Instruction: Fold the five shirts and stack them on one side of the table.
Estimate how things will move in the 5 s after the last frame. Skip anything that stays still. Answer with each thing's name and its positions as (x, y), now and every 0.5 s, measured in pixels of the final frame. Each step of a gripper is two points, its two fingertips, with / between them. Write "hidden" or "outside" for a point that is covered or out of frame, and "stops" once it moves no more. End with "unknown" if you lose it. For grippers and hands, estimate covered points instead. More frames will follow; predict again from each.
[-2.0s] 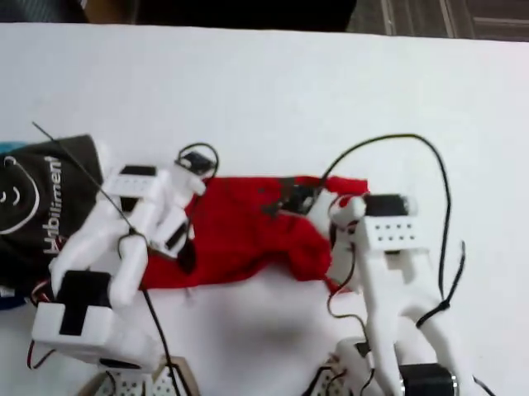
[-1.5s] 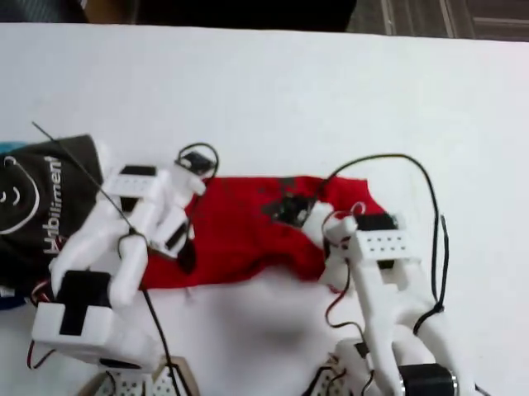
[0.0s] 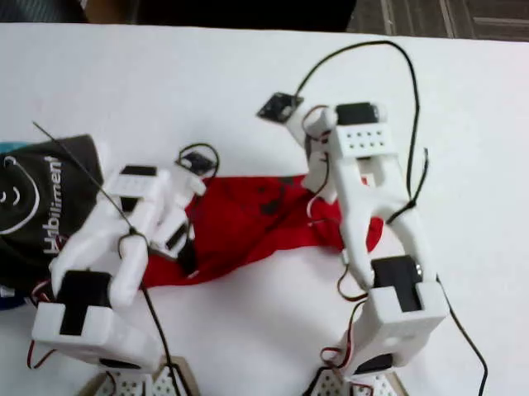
left gripper: (188, 273)/(195, 273) (188, 273)/(195, 273) (188, 273)/(195, 272) (186, 281)/(193, 280) (184, 290)/(191, 290) (181, 276)/(188, 276) (173, 246)/(178, 241) (167, 247)/(172, 243) stops
right gripper: (329, 202)/(326, 196) (353, 218)/(352, 210) (377, 234)/(378, 225) (382, 236)/(383, 227) (380, 237)/(380, 228) (367, 240)/(367, 230) (318, 238)/(318, 228) (307, 226)/(306, 218) (311, 233)/(309, 225) (310, 232)/(308, 224) (315, 215)/(313, 207)

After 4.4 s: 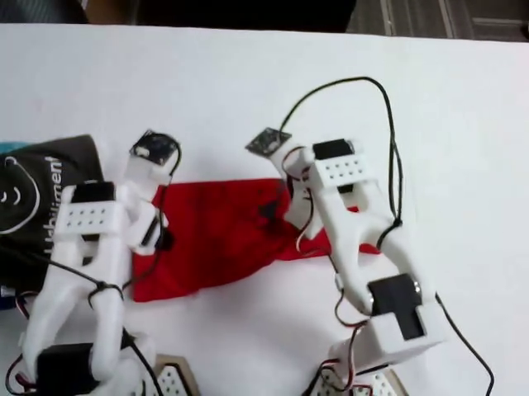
red shirt: (246, 231) (246, 231) (246, 231) (246, 231) (246, 231) (246, 231) (246, 231) (246, 231) (246, 231) (240, 231) (226, 231)
left gripper: (167, 249)/(172, 244) (167, 249)/(172, 244) (167, 249)/(172, 244) (167, 250)/(172, 245) (168, 250)/(172, 245) (167, 250)/(172, 245) (166, 251)/(171, 246) (159, 246)/(144, 243) (163, 247)/(130, 239) (147, 243)/(139, 239) (128, 238)/(122, 235)
right gripper: (309, 235)/(308, 227) (314, 218)/(312, 210) (319, 226)/(317, 219) (300, 225)/(297, 218) (295, 229)/(292, 221) (309, 248)/(308, 238) (303, 227)/(302, 218) (351, 239)/(351, 228) (369, 266)/(369, 253) (369, 267)/(369, 254) (363, 299)/(362, 285)

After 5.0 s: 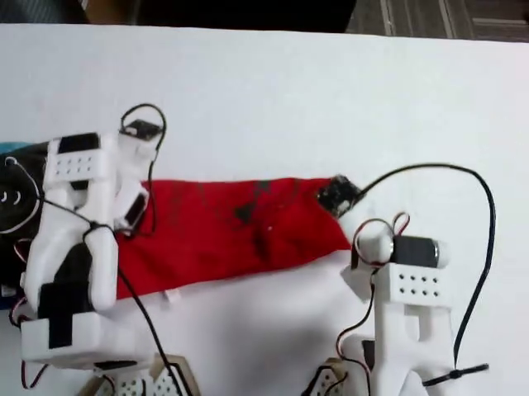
red shirt: (226, 231) (240, 230) (255, 225) (274, 224) (296, 220) (298, 220) stops
left gripper: (128, 238)/(122, 235) (155, 237)/(149, 232) (187, 215)/(180, 211) (243, 218)/(235, 215) (289, 200)/(283, 196) (300, 195)/(289, 191) (312, 190)/(294, 185) (270, 193)/(250, 189) (150, 211)/(130, 208) (100, 235)/(84, 234) (100, 239)/(84, 238)
right gripper: (363, 299)/(362, 285) (388, 306)/(392, 295) (387, 318)/(390, 306) (387, 318)/(390, 307) (387, 318)/(390, 307) (387, 318)/(390, 307) (387, 318)/(390, 306) (367, 295)/(370, 284) (317, 239)/(318, 228) (262, 216)/(261, 208) (260, 215)/(258, 207)

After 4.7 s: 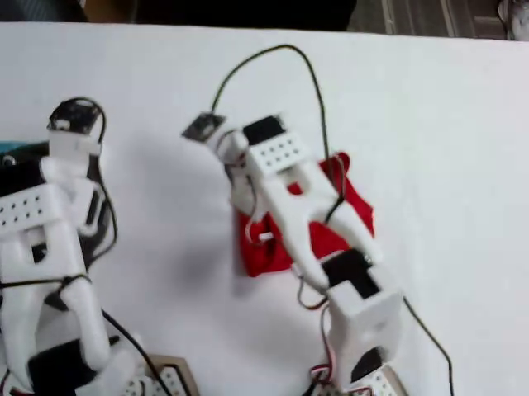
left gripper: (100, 239)/(84, 238) (100, 239)/(84, 238) (100, 239)/(84, 238) (100, 239)/(85, 238) (102, 236)/(87, 235) (110, 230)/(95, 231) (118, 228)/(103, 229) (118, 228)/(103, 230) (120, 230)/(104, 232) stops
right gripper: (255, 219)/(254, 210) (263, 213)/(262, 204) (267, 210)/(265, 201) (268, 223)/(267, 216) (312, 239)/(314, 231) (336, 241)/(335, 229) (327, 230)/(326, 215) (314, 221)/(314, 206) (331, 233)/(330, 216) (347, 245)/(345, 227) (345, 233)/(346, 222)

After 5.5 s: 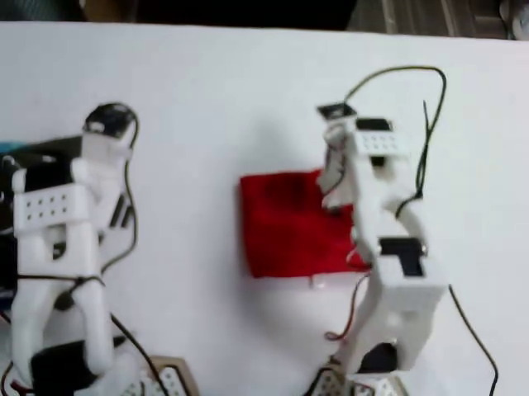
red shirt: (307, 223) (307, 223) (334, 192) (394, 162) (438, 158) (436, 157) stops
black shirt with smiley logo: (48, 219) (48, 219) (48, 219) (48, 219) (48, 219) (48, 219) (48, 219) (48, 219) (48, 219) (49, 218) (61, 206)
left gripper: (121, 233)/(105, 234) (121, 233)/(105, 234) (121, 233)/(105, 234) (121, 235)/(106, 236) (123, 238)/(107, 240) (116, 229)/(100, 231) (110, 220)/(92, 223) (46, 223)/(39, 231) (3, 216)/(0, 232) (11, 199)/(4, 213) (46, 185)/(39, 189)
right gripper: (331, 209)/(338, 210) (333, 203)/(340, 210) (360, 174)/(366, 178) (426, 157)/(430, 152) (466, 157)/(470, 150) (453, 148)/(458, 139) (441, 140)/(445, 128) (388, 172)/(390, 155) (355, 218)/(357, 198) (363, 249)/(367, 230) (363, 249)/(366, 230)

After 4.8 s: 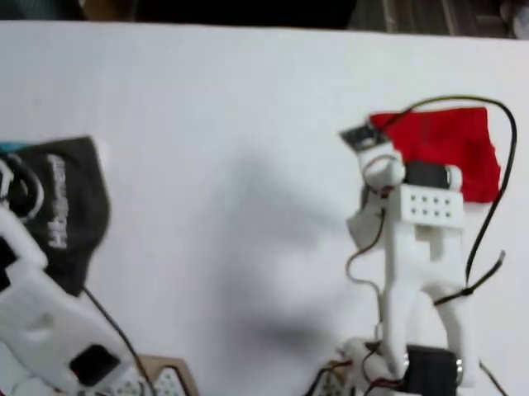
black shirt with smiley logo: (50, 216) (76, 191) (207, 252) (207, 246) (210, 244) (249, 220) (308, 194) (362, 176) (363, 177) (360, 178) (355, 178)
dark blue shirt: hidden (51, 231) (203, 227) (192, 239) (195, 240) (205, 239) (210, 238) (210, 238) (210, 238) (162, 220) (101, 196)
teal shirt: (13, 165) hidden (58, 173) stops
left gripper: (17, 196)/(10, 201) (89, 169)/(83, 172) (184, 240)/(177, 237) (126, 239)/(98, 258) (141, 282)/(115, 286) (158, 303)/(137, 303) (156, 280)/(138, 283) (141, 239)/(124, 244) (221, 278)/(196, 274) (154, 249)/(135, 247) (50, 203)/(41, 206)
right gripper: (363, 250)/(366, 230) (362, 248)/(365, 229) (363, 251)/(366, 231) (289, 252)/(279, 231) (259, 229)/(247, 210) (297, 184)/(290, 172) (352, 160)/(349, 152) (388, 161)/(384, 153) (389, 163)/(385, 155) (384, 164)/(380, 156) (377, 166)/(373, 157)

